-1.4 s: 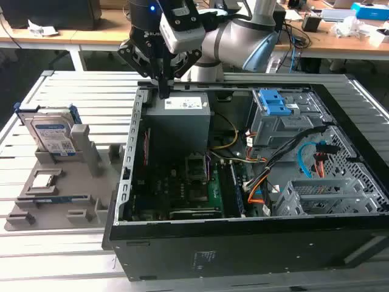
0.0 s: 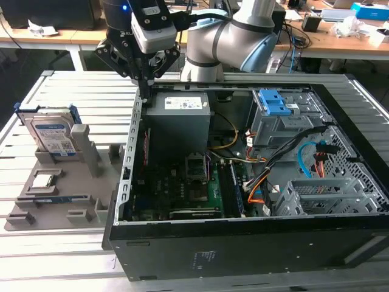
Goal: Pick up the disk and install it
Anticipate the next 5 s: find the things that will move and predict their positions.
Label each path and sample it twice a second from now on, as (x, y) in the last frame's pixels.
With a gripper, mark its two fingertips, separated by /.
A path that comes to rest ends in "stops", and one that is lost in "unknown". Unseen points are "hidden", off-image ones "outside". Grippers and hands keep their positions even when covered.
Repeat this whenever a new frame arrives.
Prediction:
gripper: (150, 96)/(149, 96) (146, 96)/(146, 96) (142, 96)/(142, 96) (138, 96)/(138, 96) (133, 96)/(132, 96) (126, 96)/(125, 96) (115, 96)/(115, 96) (109, 96)/(109, 96) (105, 97)/(104, 96) (99, 97)/(99, 97) (95, 97)/(95, 97)

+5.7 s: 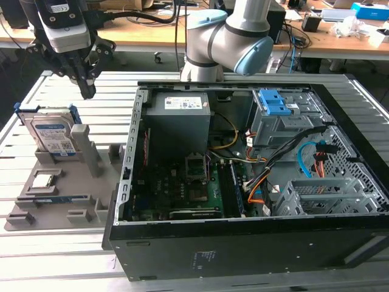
gripper: (91, 97)/(91, 97) (87, 97)/(86, 97) (81, 97)/(81, 97) (77, 97)/(77, 97) (72, 97)/(72, 97) (68, 97)/(67, 97) (63, 97)/(63, 97) (57, 97)/(57, 97) (47, 97)/(47, 97) (33, 97)/(33, 97) (22, 97)/(22, 97)

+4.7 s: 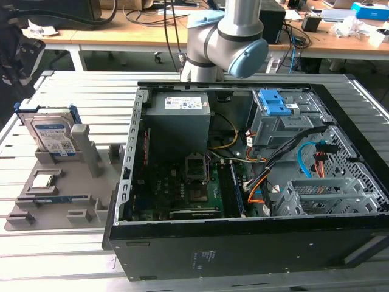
gripper: (29, 97)/(28, 97) (18, 97)/(17, 97) (9, 97)/(9, 97) (7, 97)/(7, 97) stops

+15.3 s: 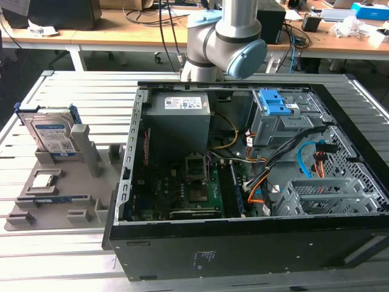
gripper: outside outside outside (2, 94)/outside (4, 90)/outside (5, 89)/outside (8, 85)/outside (12, 80)/outside (15, 80)/(3, 94) (17, 84)/(7, 98) (20, 89)/(10, 103)

